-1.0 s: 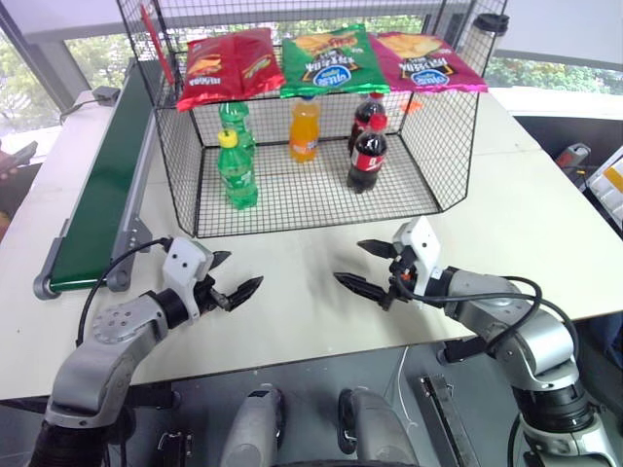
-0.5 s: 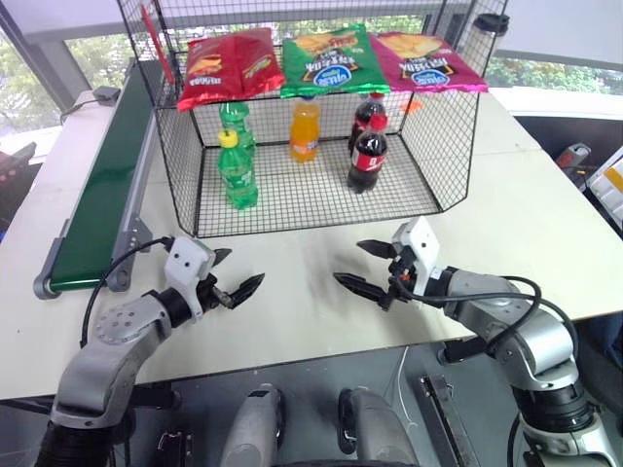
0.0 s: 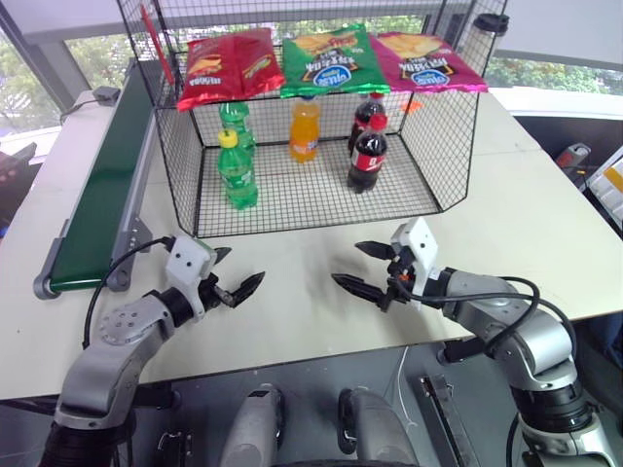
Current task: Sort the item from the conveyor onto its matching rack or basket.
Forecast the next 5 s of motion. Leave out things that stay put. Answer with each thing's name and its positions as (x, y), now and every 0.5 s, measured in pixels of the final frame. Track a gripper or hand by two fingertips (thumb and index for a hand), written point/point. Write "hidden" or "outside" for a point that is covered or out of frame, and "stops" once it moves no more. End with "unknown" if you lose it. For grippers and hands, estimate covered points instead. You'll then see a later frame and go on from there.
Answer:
orange soda bottle with blue cap: hidden (3, 206) (99, 51) (121, 69) (106, 95) (93, 125) (74, 165) (53, 208) (57, 217) (115, 190) (255, 204)
left gripper: (232, 248)/(265, 271) (230, 241)/(264, 264) (152, 220)/(195, 236) (134, 226)/(182, 237) (108, 229)/(158, 237) (72, 238)/(127, 240) (57, 235)/(113, 235) (45, 235)/(100, 233) (68, 230)/(120, 226) (129, 207)/(176, 210) (264, 222)/(291, 243)
right gripper: (354, 244)/(331, 274) (352, 244)/(330, 274) (337, 223)/(315, 260) (332, 224)/(311, 260) (325, 224)/(306, 262) (313, 219)/(296, 265) (313, 221)/(295, 267) (311, 223)/(295, 268) (313, 220)/(295, 267) (310, 214)/(291, 259) (302, 194)/(281, 237)
human hand: outside outside (86, 27)/(105, 24) (105, 47)/(126, 42) outside outside outside outside outside outside outside

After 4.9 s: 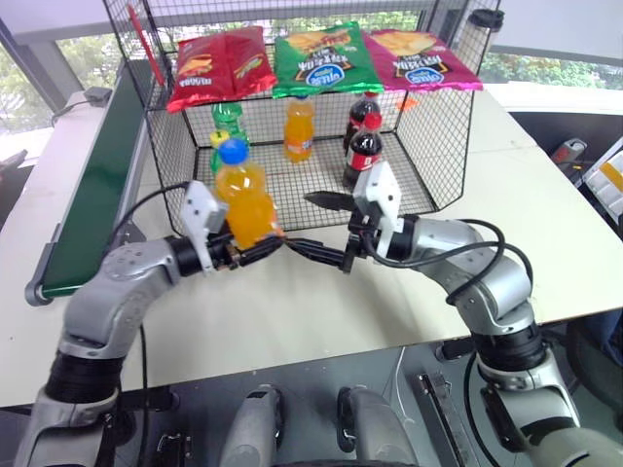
orange soda bottle with blue cap: (246, 198) (282, 217) (288, 210) (288, 210) (292, 214) (297, 203) (307, 167) (311, 163) (311, 172) stops
left gripper: (255, 218)/(284, 239) (291, 233)/(313, 255) (296, 228)/(320, 250) (296, 228)/(320, 250) (294, 222)/(323, 257) (270, 220)/(296, 252) (238, 200)/(271, 225) (244, 205)/(280, 229) (244, 207)/(280, 231) (245, 211)/(280, 235) (242, 221)/(277, 244)
right gripper: (304, 197)/(283, 239) (297, 188)/(274, 227) (293, 190)/(274, 216) (293, 190)/(274, 216) (296, 192)/(276, 219) (301, 183)/(281, 207) (315, 150)/(291, 166) (320, 149)/(296, 161) (324, 139)/(289, 153) (325, 133)/(287, 146) (348, 168)/(314, 185)

